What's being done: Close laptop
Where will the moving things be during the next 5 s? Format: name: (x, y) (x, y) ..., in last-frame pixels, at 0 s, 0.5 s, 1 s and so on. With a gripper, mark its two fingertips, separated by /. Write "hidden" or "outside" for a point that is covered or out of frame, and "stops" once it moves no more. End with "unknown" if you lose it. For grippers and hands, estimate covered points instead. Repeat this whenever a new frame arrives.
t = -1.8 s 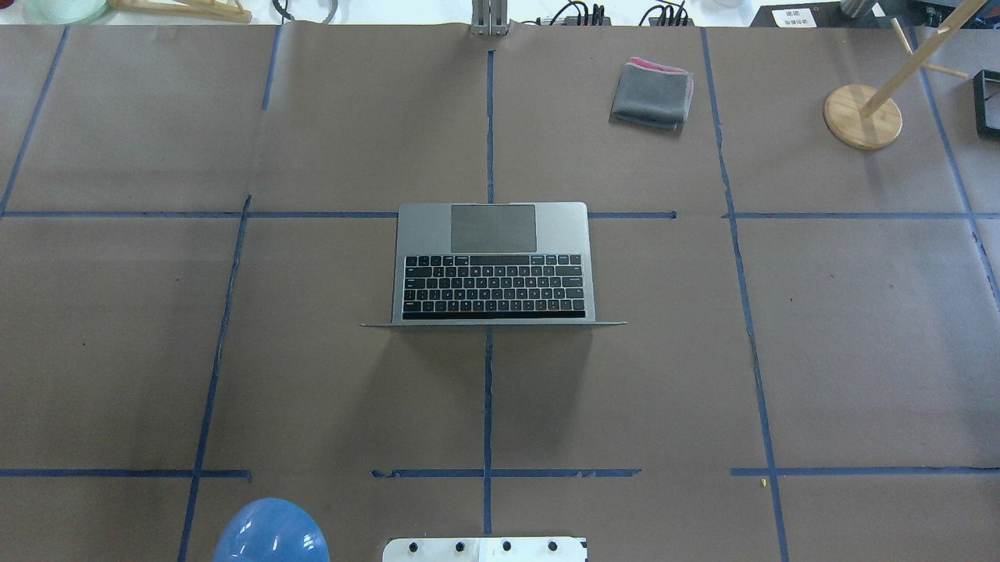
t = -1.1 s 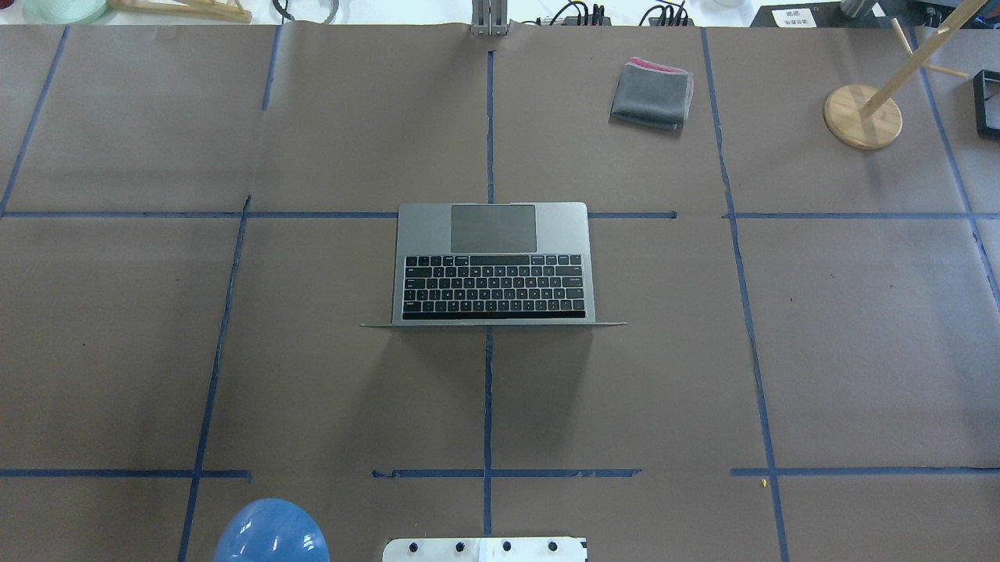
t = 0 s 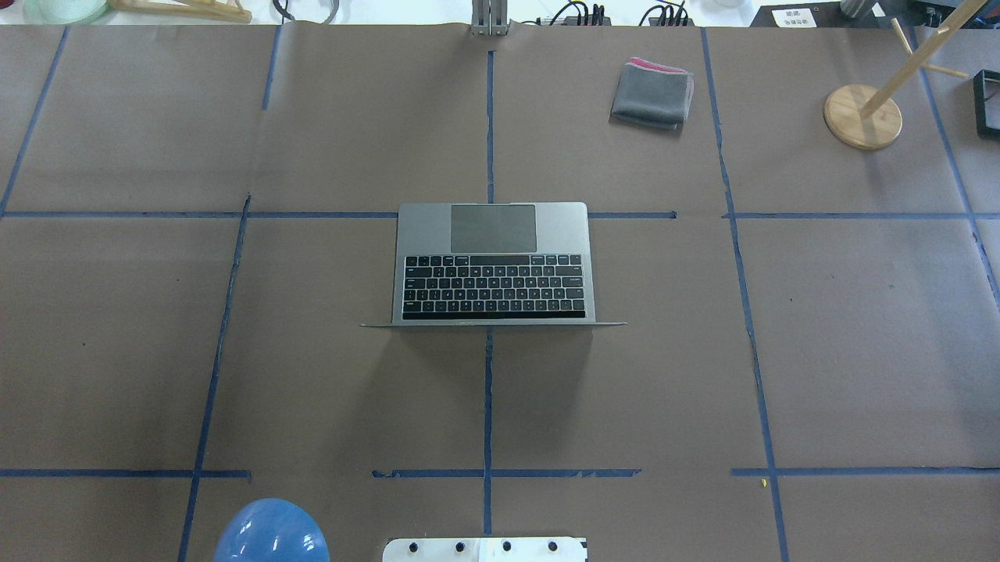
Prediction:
robot's left gripper: outside outside outside (107, 253)/(188, 226) (290, 347)/(334, 333) (368, 400)/(369, 399) (418, 399)/(418, 399) (441, 373)/(442, 373) (446, 358)/(446, 358) (429, 313)/(429, 313) (421, 274)/(422, 274)
robot's right gripper: outside outside outside (900, 209)/(957, 221) (767, 286)/(771, 287) (635, 354)/(635, 354) (585, 400)/(585, 400) (568, 378)/(568, 378) (564, 356)/(564, 356) (556, 306)/(556, 306) (553, 253)/(553, 253)

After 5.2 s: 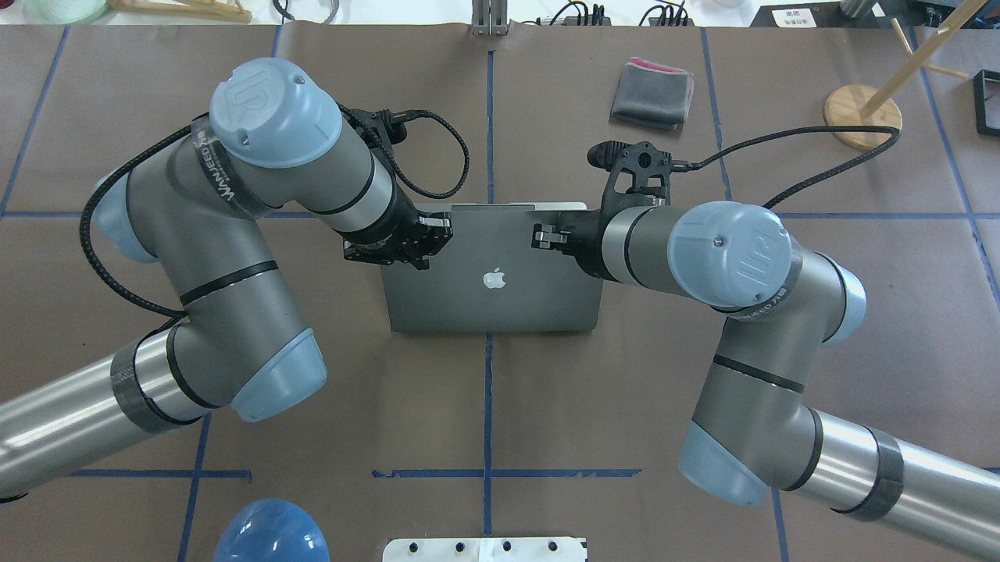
robot's left gripper: (423, 262)/(424, 262) (429, 233)/(430, 233) (424, 218)/(424, 218) (421, 216)/(421, 216) (420, 221)/(420, 221) (392, 196)/(408, 191) (242, 150)/(295, 127) (7, 133)/(68, 123) outside outside outside
robot's right gripper: (549, 240)/(549, 240) (550, 230)/(550, 230) (546, 232)/(546, 232) (553, 199)/(553, 199) (564, 172)/(564, 172) (596, 149)/(603, 151) (680, 140)/(744, 145) (834, 150)/(908, 140) (998, 165)/outside outside outside

